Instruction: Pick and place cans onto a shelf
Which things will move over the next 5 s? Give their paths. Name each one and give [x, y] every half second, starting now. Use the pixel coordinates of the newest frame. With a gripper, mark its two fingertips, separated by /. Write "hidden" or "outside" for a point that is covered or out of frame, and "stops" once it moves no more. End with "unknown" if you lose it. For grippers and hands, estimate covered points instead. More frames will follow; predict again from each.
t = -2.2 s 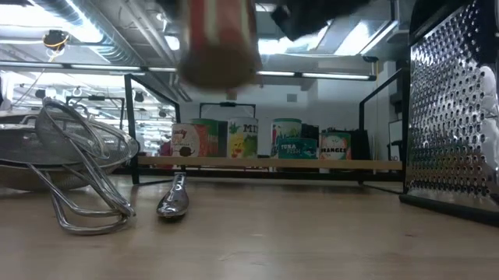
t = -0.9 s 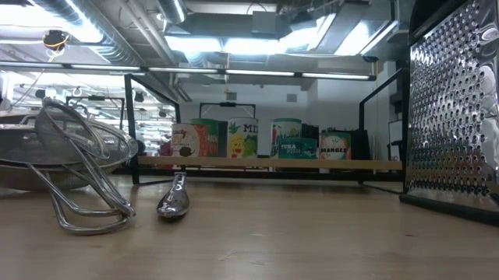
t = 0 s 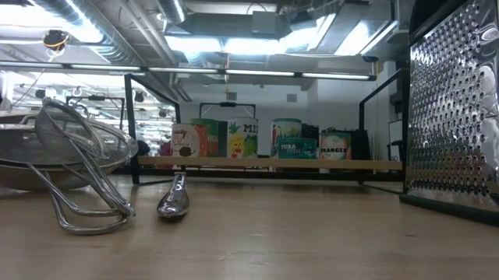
diced tomatoes can: hidden [233, 35] [250, 160] [252, 173] [252, 173] [252, 173] [252, 173] [252, 173] [247, 168] [233, 163] [230, 165]
robot's left gripper: outside outside [232, 131]/[232, 131] [241, 147]/[232, 148] [240, 95]/[228, 93] [175, 13]/[163, 6] outside stops
robot's right gripper: outside outside outside outside outside outside [226, 88]/[218, 95] [233, 138]/[225, 142] [237, 146]/[233, 148] [234, 151]/[235, 151] [250, 152]/[251, 152]

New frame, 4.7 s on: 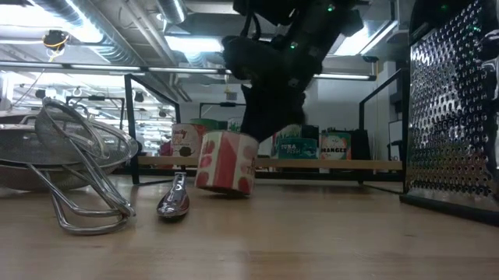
diced tomatoes can: [227, 163] [232, 167] [236, 171] [236, 171] [236, 171] [238, 171] [242, 171] [239, 148] [231, 110] [235, 128] [237, 135]
robot's left gripper: outside outside outside outside outside outside outside outside [99, 4]/outside stops
robot's right gripper: [239, 152]/[240, 152] [249, 151]/[251, 151] [244, 150]/[252, 151] [247, 90]/[246, 94] [264, 114]/[253, 114] [265, 144]/[255, 143] [257, 155]/[256, 154] [241, 109]/[240, 109] [228, 94]/[228, 94] [232, 114]/[232, 114] [232, 123]/[233, 123]

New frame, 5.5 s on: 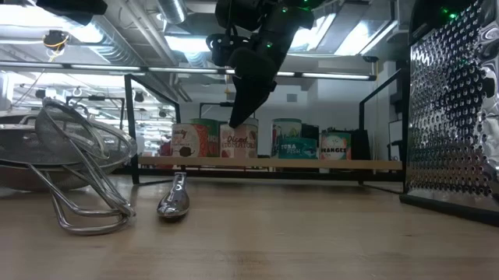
robot's right gripper: [233, 126]/[235, 127] [249, 73]/[248, 76] outside outside outside outside outside outside outside outside outside

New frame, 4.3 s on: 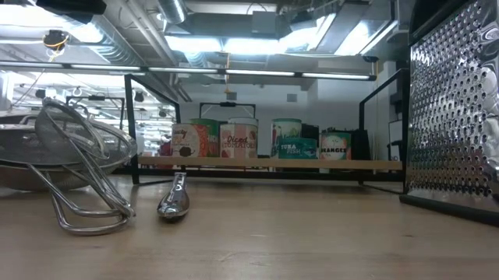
pineapple rings can: hidden hidden hidden hidden [368, 46] [347, 108] [344, 141] [349, 148] stops
robot's right gripper: outside outside outside [488, 11]/[488, 11] [356, 25]/[356, 25] [352, 100]/[352, 100] [352, 133]/[352, 134] [356, 139]/[355, 139] [358, 139]/[355, 140] [355, 135]/[352, 136] [322, 54]/[320, 57]

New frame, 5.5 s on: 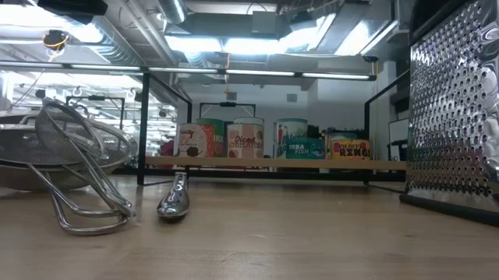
robot's left gripper: [101, 6]/outside [101, 6]/outside [101, 6]/outside [101, 6]/outside [101, 6]/outside [102, 3]/outside outside outside outside outside [118, 16]/[113, 13]
robot's right gripper: outside [372, 15]/[369, 20] [392, 11]/[388, 16] [416, 18]/[410, 24] [422, 35]/[416, 40] [412, 55]/[406, 59] stops

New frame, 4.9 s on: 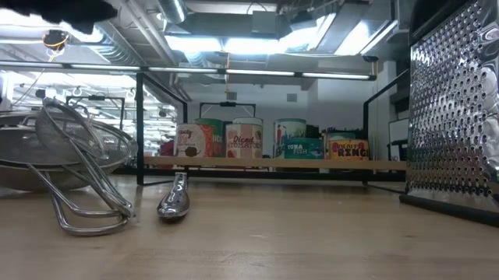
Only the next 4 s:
robot's left gripper: [116, 8]/[112, 4] [118, 27]/[114, 25] [128, 44]/[125, 43] [136, 73]/[134, 72] stops

